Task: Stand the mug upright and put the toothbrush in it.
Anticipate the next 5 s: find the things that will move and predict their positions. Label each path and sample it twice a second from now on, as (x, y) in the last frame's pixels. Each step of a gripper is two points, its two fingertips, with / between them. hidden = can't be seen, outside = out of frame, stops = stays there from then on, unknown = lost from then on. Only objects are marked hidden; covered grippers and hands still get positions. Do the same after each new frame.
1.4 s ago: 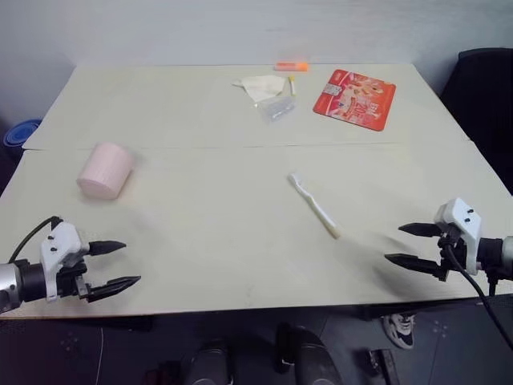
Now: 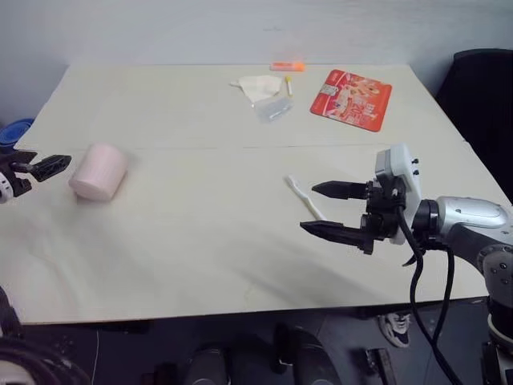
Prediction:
pink mug: (99, 172) (94, 175) (107, 172) (111, 172) (112, 174) (136, 174) (196, 171) (234, 182) (236, 210) (234, 219) (230, 219)
left gripper: (38, 152)/(71, 158) (44, 166)/(65, 163) (79, 179)/(88, 181) (92, 184)/(98, 189) (95, 186)/(100, 192) (117, 180)/(121, 186) (168, 164)/(174, 167) (203, 167)/(209, 168) (198, 187)/(214, 201) (175, 215)/(195, 242) (150, 213)/(159, 255)
right gripper: (311, 188)/(299, 224) (318, 201)/(304, 235) (321, 201)/(307, 235) (322, 201)/(308, 235) (322, 197)/(308, 234) (325, 196)/(311, 233) (334, 197)/(318, 231) (338, 194)/(321, 227) (332, 195)/(316, 227) (323, 194)/(305, 221) (309, 189)/(293, 205)

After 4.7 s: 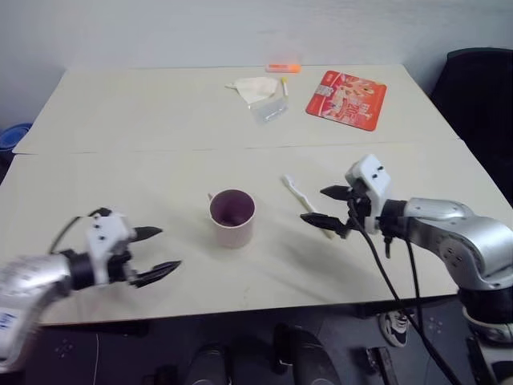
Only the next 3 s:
pink mug: (232, 218) (227, 219) (221, 220) stops
white toothbrush: (309, 207) (305, 206) (277, 191) (219, 152) (186, 139) (201, 167) (215, 195)
left gripper: (163, 230)/(182, 261) (152, 200)/(158, 244) (153, 178)/(156, 226) (150, 175)/(155, 220) (147, 170)/(154, 215) (151, 167)/(158, 212) (155, 164)/(162, 209)
right gripper: (319, 191)/(300, 216) (303, 191)/(291, 203) (270, 179)/(266, 184) (213, 140)/(206, 145) (188, 127)/(180, 135) (236, 147)/(227, 170) (283, 167)/(273, 205)

